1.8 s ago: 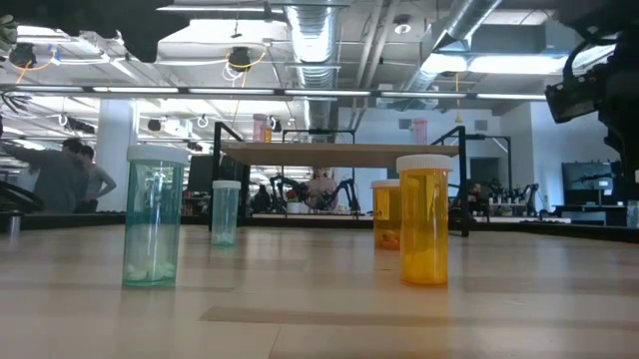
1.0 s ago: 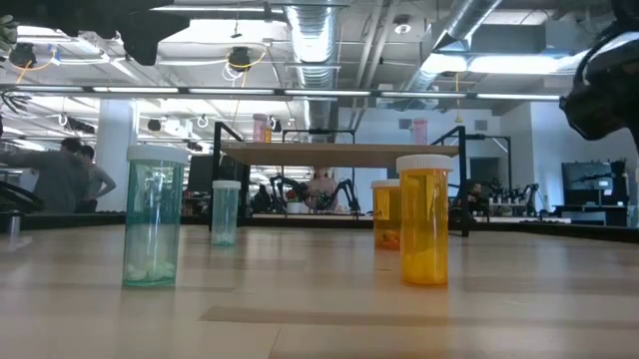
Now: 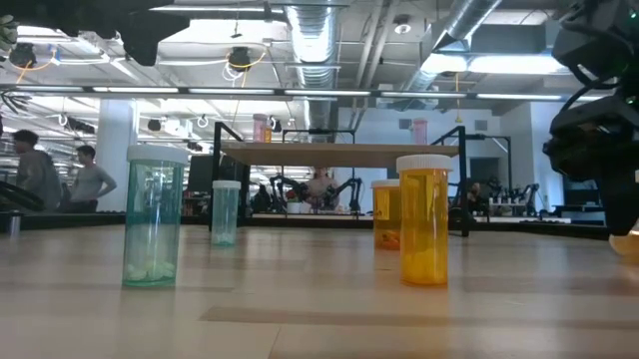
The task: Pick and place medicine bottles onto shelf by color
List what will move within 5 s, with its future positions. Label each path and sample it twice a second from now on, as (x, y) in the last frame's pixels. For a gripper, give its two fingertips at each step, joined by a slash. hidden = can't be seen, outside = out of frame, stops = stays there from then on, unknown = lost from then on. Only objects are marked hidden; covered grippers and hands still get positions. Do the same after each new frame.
small amber pill bottle: (630, 242) (637, 244) (637, 241) (637, 241) (637, 242) (632, 242) (631, 242) (575, 204) (484, 139) (413, 86) (379, 85)
robot's right gripper: (617, 234)/outside (633, 239)/outside (607, 204)/(636, 222) outside outside (616, 236)/outside (629, 239)/outside (595, 225)/(616, 240) (485, 143)/(492, 160) (401, 52)/(406, 61) (372, 71)/(379, 75)

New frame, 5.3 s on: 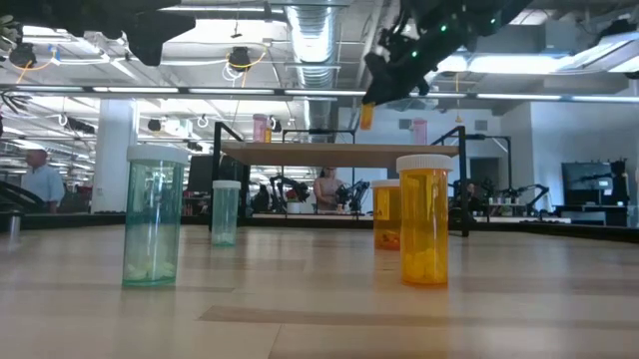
small amber pill bottle: (366, 116) (363, 138) stops
robot's left gripper: (194, 23)/(181, 3) (194, 23)/(181, 3) (194, 23)/(181, 3) (194, 23)/(181, 3) (194, 23)/(181, 3) (195, 26)/(183, 6) (204, 31)/(191, 11) (204, 29)/(191, 8) stops
robot's right gripper: (363, 101)/(370, 103) (358, 128)/(365, 128) (357, 129)/(366, 129) (358, 129)/(368, 129) (367, 102)/(378, 104) (381, 51)/(387, 59) (395, 58)/(392, 70) (395, 109)/(391, 116) (408, 139)/(405, 146) (393, 152)/(391, 162) (389, 201)/(392, 201)

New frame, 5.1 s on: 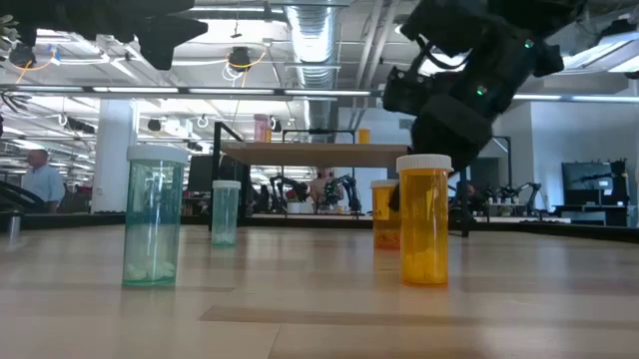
wide amber pill bottle: (390, 214) (390, 214) (390, 214) (386, 185) (381, 150) (378, 118) (377, 97) (377, 121) (377, 131) stops
robot's right gripper: (387, 206)/(391, 206) (385, 199)/(386, 204) (381, 196)/(382, 201) (382, 194)/(383, 199) (370, 116)/(372, 130) (358, 57)/(365, 71) (367, 81)/(377, 89) (367, 114)/(378, 120) (367, 120)/(377, 126) (365, 119)/(377, 126) (365, 91)/(376, 101)

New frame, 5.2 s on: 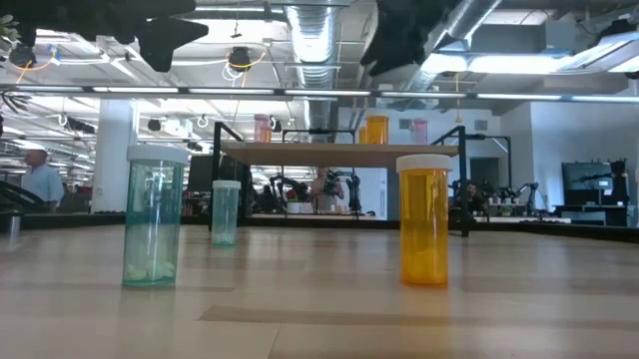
small teal pill bottle: (226, 212) (226, 212) (226, 212) (226, 212) (226, 212) (226, 212) (226, 212) (226, 212) (239, 202) (260, 184) (290, 147)
robot's left gripper: (207, 29)/(195, 9) (207, 33)/(190, 10) (216, 98)/(195, 81) (237, 153)/(221, 145) (229, 187)/(215, 183) (215, 202)/(202, 198) (224, 227)/(211, 226) (229, 225)/(215, 225) (228, 224)/(220, 224) (255, 201)/(252, 199) (295, 152)/(293, 148)
robot's right gripper: (361, 66)/(370, 76) (365, 32)/(369, 45) (371, 38)/(373, 57) (369, 23)/(371, 44) (370, 22)/(372, 44) (370, 22)/(372, 44) (370, 22)/(372, 44) (370, 22)/(372, 44) (370, 22)/(372, 44) (365, 24)/(369, 46) (335, 31)/(342, 56)

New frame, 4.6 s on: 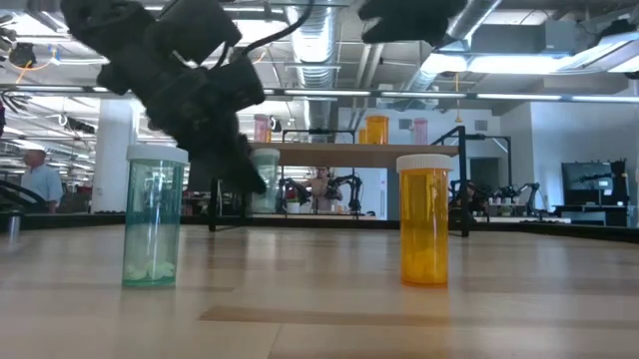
small teal pill bottle: (265, 181) (295, 139) (302, 129) (306, 124) (311, 118) (310, 116) (307, 115) (305, 115) (306, 86) (302, 87) (298, 106)
robot's left gripper: (264, 192)/(262, 190) (298, 147)/(296, 143) (302, 141)/(300, 137) (305, 137)/(303, 132) (311, 128)/(309, 122) (311, 129)/(308, 124) (305, 140)/(302, 132) (274, 118)/(272, 110) (245, 71)/(241, 55) (245, 54)/(240, 39) (226, 47)/(221, 32)
robot's right gripper: (360, 17)/(365, 41) (331, 46)/(338, 70) (301, 74)/(307, 102) (295, 82)/(302, 110) (297, 87)/(302, 108) (298, 91)/(301, 104) (299, 93)/(302, 106) (293, 91)/(297, 102) (287, 52)/(293, 60) (302, 65)/(308, 73) (289, 90)/(296, 98)

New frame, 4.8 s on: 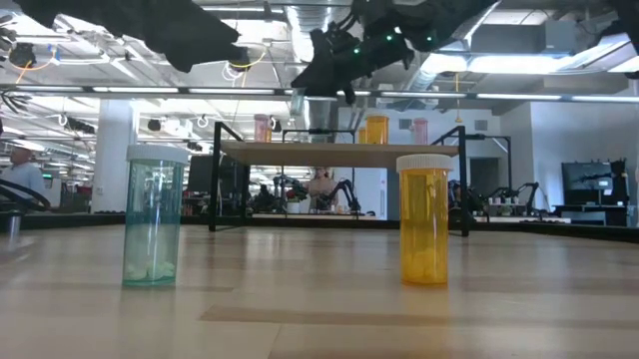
small teal pill bottle: (298, 100) (299, 115) (296, 134) stops
robot's left gripper: (241, 54)/(237, 41) (216, 36)/(210, 17) (216, 35)/(210, 16) (217, 35)/(210, 15) (217, 35)/(210, 15) (216, 35)/(210, 15) (216, 36)/(209, 15) (216, 36)/(209, 14) stops
robot's right gripper: (292, 83)/(298, 90) (292, 101)/(299, 108) (288, 121)/(295, 126) (289, 121)/(298, 128) (293, 113)/(304, 122) (314, 71)/(324, 83) (366, 27)/(362, 50) (578, 79)/(544, 106) outside/(602, 118) outside/(626, 167) outside/(637, 170)

